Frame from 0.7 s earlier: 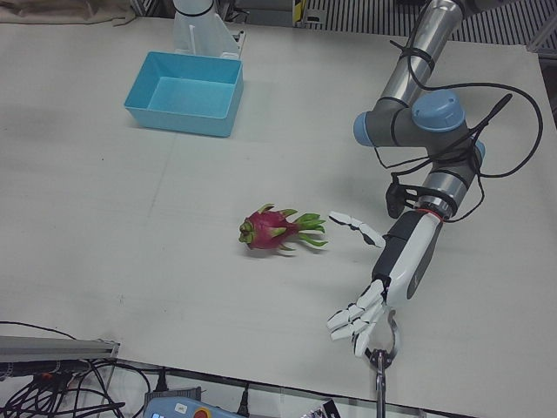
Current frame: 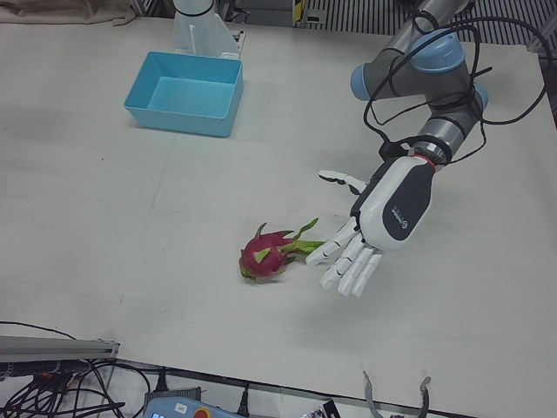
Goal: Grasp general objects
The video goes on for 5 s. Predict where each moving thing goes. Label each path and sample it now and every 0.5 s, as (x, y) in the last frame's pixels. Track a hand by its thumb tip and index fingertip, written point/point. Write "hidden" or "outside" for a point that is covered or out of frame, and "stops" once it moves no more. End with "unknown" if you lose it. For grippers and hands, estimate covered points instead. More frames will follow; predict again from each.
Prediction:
pink dragon fruit with green leaves: (272, 253) (272, 253) (272, 253) (272, 253) (272, 253) (273, 255) (274, 262) (275, 262) (275, 260) (270, 249) (236, 198)
white five-fingered robot hand: (320, 174)/(308, 262) (300, 185)/(286, 267) (280, 197)/(264, 272) (263, 208)/(244, 277) (263, 219)/(239, 285) (264, 228)/(239, 292) (264, 236)/(251, 294) (265, 238)/(253, 290) (266, 240)/(254, 286) (260, 233)/(245, 273) (222, 186)/(191, 221)

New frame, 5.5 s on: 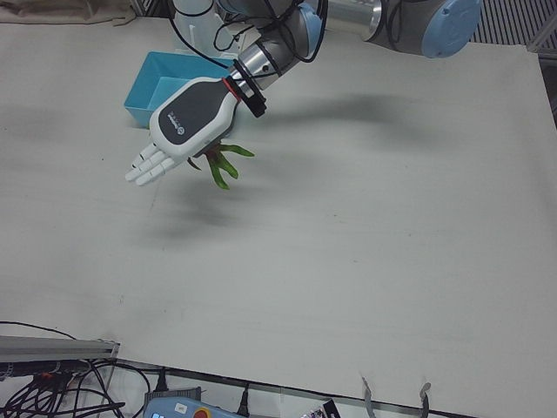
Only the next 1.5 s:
pink dragon fruit with green leaves: (200, 142) (178, 92) (173, 76) (182, 87)
white five-fingered robot hand: (181, 136)/(134, 165) (160, 86)/(112, 102) (155, 67)/(112, 76) (157, 65)/(124, 76)

